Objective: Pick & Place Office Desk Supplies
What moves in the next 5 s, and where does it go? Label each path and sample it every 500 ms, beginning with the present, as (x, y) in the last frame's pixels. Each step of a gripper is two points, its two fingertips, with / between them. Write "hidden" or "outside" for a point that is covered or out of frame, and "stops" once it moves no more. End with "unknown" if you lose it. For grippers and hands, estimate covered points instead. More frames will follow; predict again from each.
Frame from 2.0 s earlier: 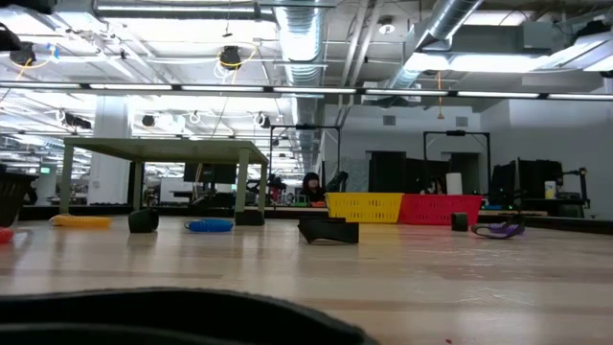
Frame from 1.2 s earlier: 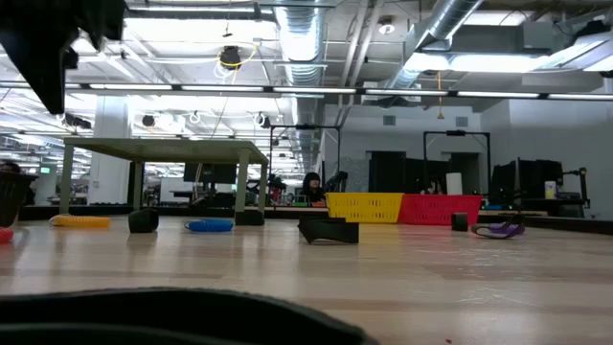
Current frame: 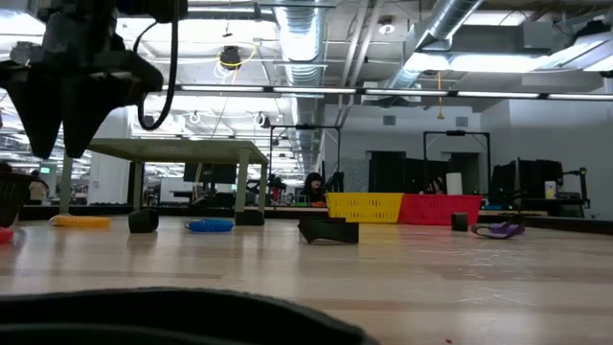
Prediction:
robot's left gripper: (41, 159)/(71, 159) (41, 165)/(70, 167) (29, 158)/(67, 162) (10, 168)/(53, 176) (21, 192)/(62, 200) (25, 186)/(64, 193) (29, 177)/(67, 183) (99, 160)/(129, 156) (159, 159)/(180, 153) (113, 185)/(131, 188) (98, 202)/(115, 206)

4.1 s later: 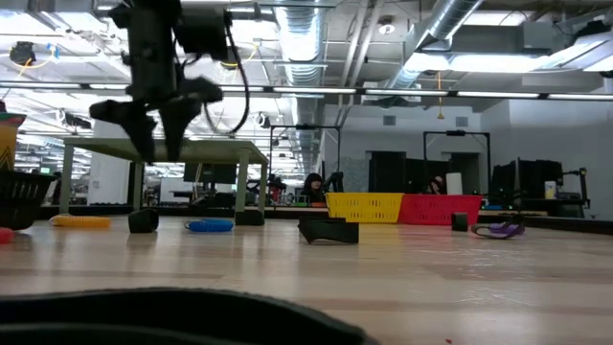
orange coiled wristband: (80, 221) (80, 221) (80, 221) (79, 222) (77, 222) (136, 178) (218, 98) hidden hidden hidden hidden
robot's left gripper: (150, 167)/(171, 164) (109, 186)/(126, 189) (101, 204)/(119, 208) (90, 223)/(109, 226) (97, 231)/(100, 232) (125, 204)/(125, 204) (231, 86)/(231, 86) outside outside outside outside

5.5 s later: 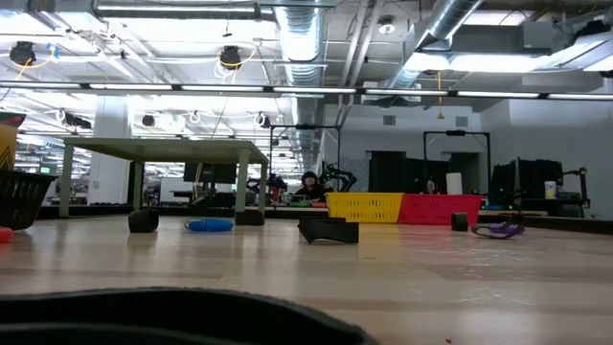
orange coiled wristband: hidden hidden hidden (418, 91) (428, 132) (436, 169) (437, 184) hidden hidden hidden hidden
robot's left gripper: outside outside outside outside outside outside outside outside outside outside (47, 142)/(25, 125)
robot's right gripper: outside outside outside (402, 41)/(402, 41) (418, 132)/(419, 132) (434, 173)/(434, 173) (434, 179)/(438, 179) (420, 167)/(430, 167) (400, 69)/(409, 76) (413, 33)/(422, 43) (420, 30)/(429, 40)

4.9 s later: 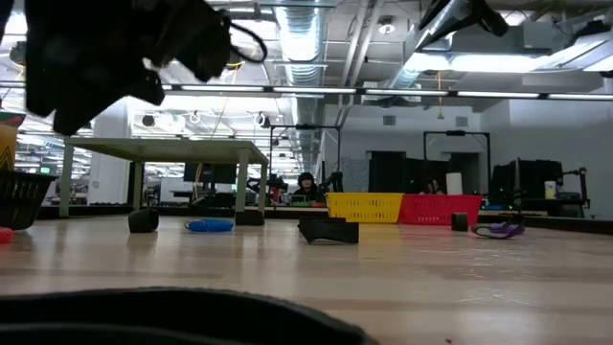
red coiled wristband: (3, 235) (3, 235) (3, 235) (2, 234) (18, 223) (69, 188) hidden hidden hidden hidden hidden
robot's left gripper: (54, 132)/(31, 113) outside outside outside outside (152, 92)/(152, 91) outside outside outside outside outside
robot's right gripper: (419, 31)/(429, 41) (419, 25)/(428, 36) (418, 25)/(428, 36) (418, 23)/(427, 34) (418, 18)/(427, 30) (419, 11)/(427, 23) outside outside outside outside outside

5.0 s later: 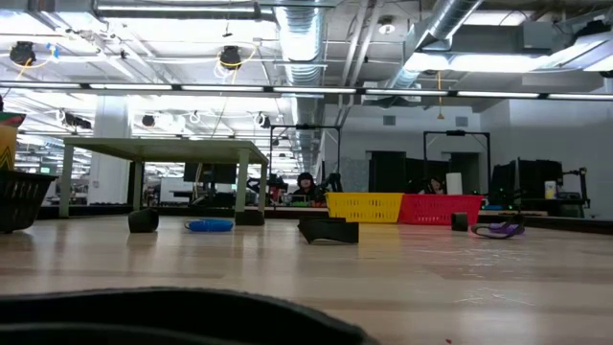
red coiled wristband: hidden hidden hidden (463, 50) (449, 104) (440, 159) (443, 188) hidden hidden hidden hidden
robot's left gripper: outside outside outside outside outside outside outside outside outside outside (182, 139)/(171, 130)
robot's right gripper: outside outside outside (444, 17)/(445, 18) (437, 105)/(438, 105) (433, 167)/(433, 167) (435, 184)/(436, 184) (427, 183)/(435, 182) (395, 88)/(403, 92) outside/(406, 7) outside

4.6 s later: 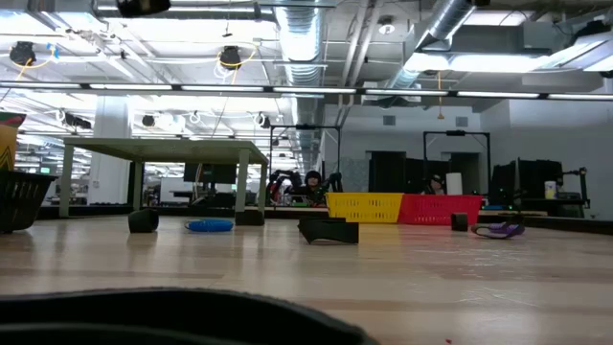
blue coiled wristband: (209, 225) (209, 225) (209, 225) (208, 225) (249, 171) (305, 98) hidden hidden hidden hidden hidden
robot's left gripper: outside (197, 170)/(188, 167) (222, 201)/(220, 200) (217, 224)/(217, 224) (218, 234)/(218, 234) outside outside outside outside outside outside

